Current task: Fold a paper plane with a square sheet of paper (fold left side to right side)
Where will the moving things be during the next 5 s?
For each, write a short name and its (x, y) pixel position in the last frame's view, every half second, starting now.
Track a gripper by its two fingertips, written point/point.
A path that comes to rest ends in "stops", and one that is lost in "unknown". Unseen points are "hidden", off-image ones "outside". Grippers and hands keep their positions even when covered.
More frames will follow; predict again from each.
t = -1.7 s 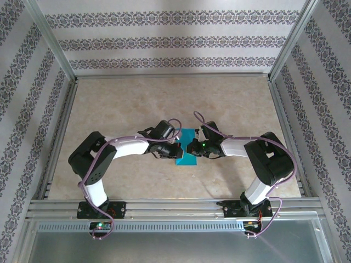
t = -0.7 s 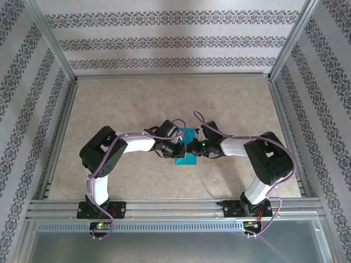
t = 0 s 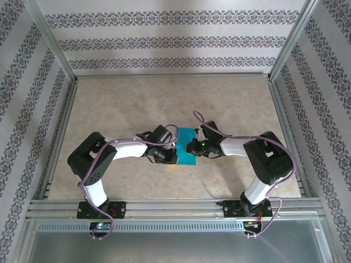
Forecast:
turquoise paper sheet: (185, 146) (185, 145) (185, 145) (185, 145) (184, 145) (184, 144) (184, 141) (188, 128) (197, 96) (192, 91) (193, 91)
robot's left gripper: (176, 163)/(176, 163) (173, 160)/(174, 160) (172, 147)/(178, 145) (177, 145)/(180, 145) (178, 142)/(178, 142) (176, 139)/(176, 139) (175, 139)/(177, 139) (162, 129)/(171, 125) (168, 110)/(172, 105) (183, 105)/(184, 101) (185, 104)/(185, 103)
robot's right gripper: (187, 151)/(187, 151) (185, 147)/(187, 147) (192, 133)/(203, 139) (195, 133)/(206, 141) (188, 140)/(194, 144) (185, 139)/(192, 143) (184, 140)/(185, 141) (189, 128)/(189, 128) (200, 96)/(201, 96) (192, 94)/(192, 94) (193, 93)/(193, 93)

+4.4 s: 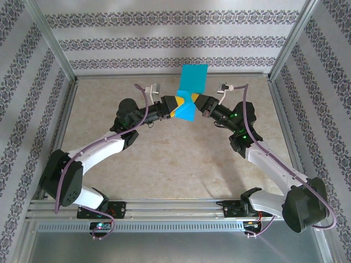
turquoise paper sheet: (191, 91) (193, 91) (193, 91) (182, 98) (173, 119) (167, 137) (166, 144) (167, 146) stops
robot's left gripper: (182, 105)/(183, 101) (185, 104)/(185, 103) (185, 105)/(185, 105) (175, 109)/(175, 109) (166, 128)/(166, 128) (164, 144)/(164, 144) (174, 152)/(183, 157) (162, 137)/(173, 135) (147, 133)/(156, 128) (146, 133)/(154, 128) (150, 139)/(157, 135)
robot's right gripper: (192, 95)/(192, 95) (193, 93)/(193, 93) (195, 94)/(197, 95) (212, 107)/(223, 109) (223, 119)/(242, 123) (229, 119)/(249, 124) (229, 120)/(248, 125) (212, 124)/(222, 129) (181, 145)/(181, 146) (175, 146)/(175, 146) (176, 147)/(176, 147)

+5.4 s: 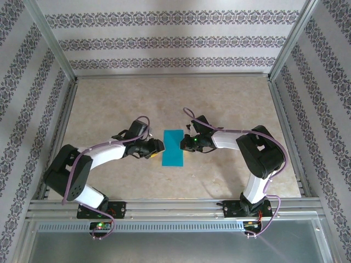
robot's left gripper: (158, 153)/(164, 150) (163, 157)/(168, 154) (163, 157)/(169, 154) (165, 156)/(170, 153) (169, 150)/(174, 148) (172, 147)/(172, 147) (170, 148)/(170, 148) (170, 147)/(170, 147) (171, 148)/(171, 148) (169, 149)/(171, 147) (156, 137)/(162, 134)
robot's right gripper: (181, 148)/(181, 148) (182, 148)/(182, 148) (182, 148)/(183, 148) (182, 148)/(183, 148) (182, 148)/(183, 148) (182, 148)/(183, 148) (180, 141)/(189, 140) (173, 170)/(183, 157) (167, 165)/(172, 156) (169, 162)/(170, 161) (173, 163)/(173, 163)

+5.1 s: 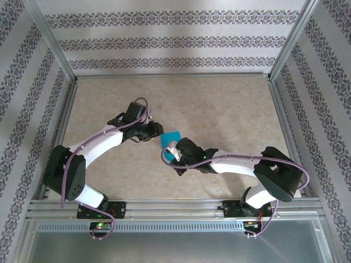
robot's left gripper: (159, 135)/(163, 133) (170, 141)/(173, 141) (174, 146)/(175, 145) (174, 146)/(175, 145) (175, 146)/(175, 146) (175, 146)/(175, 146) (175, 146)/(175, 146) (175, 146)/(175, 146) (175, 146)/(175, 146) (174, 145)/(176, 145) (169, 136)/(171, 136)
robot's right gripper: (172, 163)/(172, 163) (168, 164)/(169, 164) (170, 163)/(170, 163) (175, 158)/(175, 158) (177, 157)/(177, 157) stops

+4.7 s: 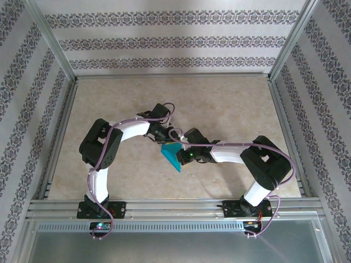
robot's left gripper: (174, 142)/(177, 142) (164, 141)/(164, 141) (171, 151)/(171, 151) (172, 156)/(172, 156) stops
robot's right gripper: (178, 157)/(178, 157) (178, 157)/(178, 157) (178, 157)/(178, 157) (178, 157)/(178, 157) (178, 157)/(178, 157) (178, 157)/(178, 157) (177, 157)/(179, 156) (182, 150)/(186, 150) (175, 165)/(175, 165) (175, 168)/(175, 168) (175, 168)/(175, 168)

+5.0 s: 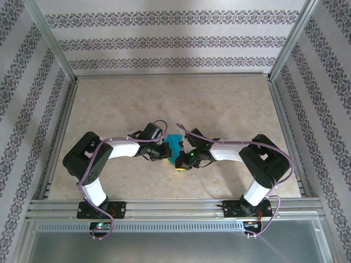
robot's right gripper: (175, 168)/(175, 168) (176, 168)/(176, 168) (176, 169)/(176, 169) (176, 169)/(176, 169) (183, 173)/(183, 173) (176, 166)/(177, 166) stops

